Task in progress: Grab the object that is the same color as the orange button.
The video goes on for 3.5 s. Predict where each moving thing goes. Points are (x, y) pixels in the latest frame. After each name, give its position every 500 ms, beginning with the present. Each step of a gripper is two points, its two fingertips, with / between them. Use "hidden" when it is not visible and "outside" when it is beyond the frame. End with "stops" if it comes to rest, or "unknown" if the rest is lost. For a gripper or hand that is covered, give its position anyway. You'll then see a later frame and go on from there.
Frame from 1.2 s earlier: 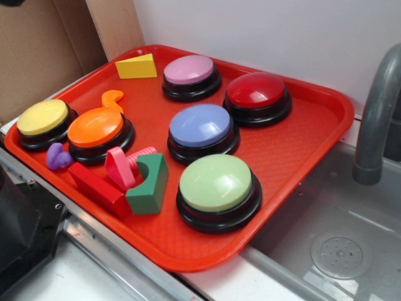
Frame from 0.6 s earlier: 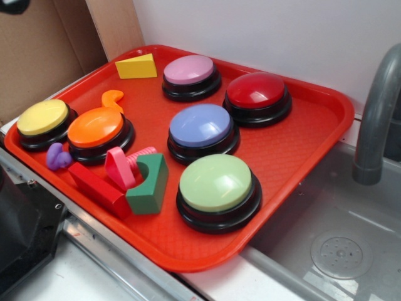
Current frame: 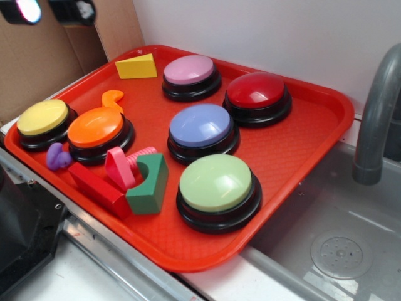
orange curved plastic toy: (112, 102) (112, 102) (112, 102) (112, 102) (112, 102) (110, 103) (113, 86) (115, 60)
robot's right gripper: (42, 25)/(86, 26) (78, 54)/(122, 53) (88, 77)/(129, 73) (96, 97)/(134, 92) (105, 103)/(138, 99) (110, 102)/(129, 101) (110, 93)/(130, 91) (119, 53)/(140, 51)

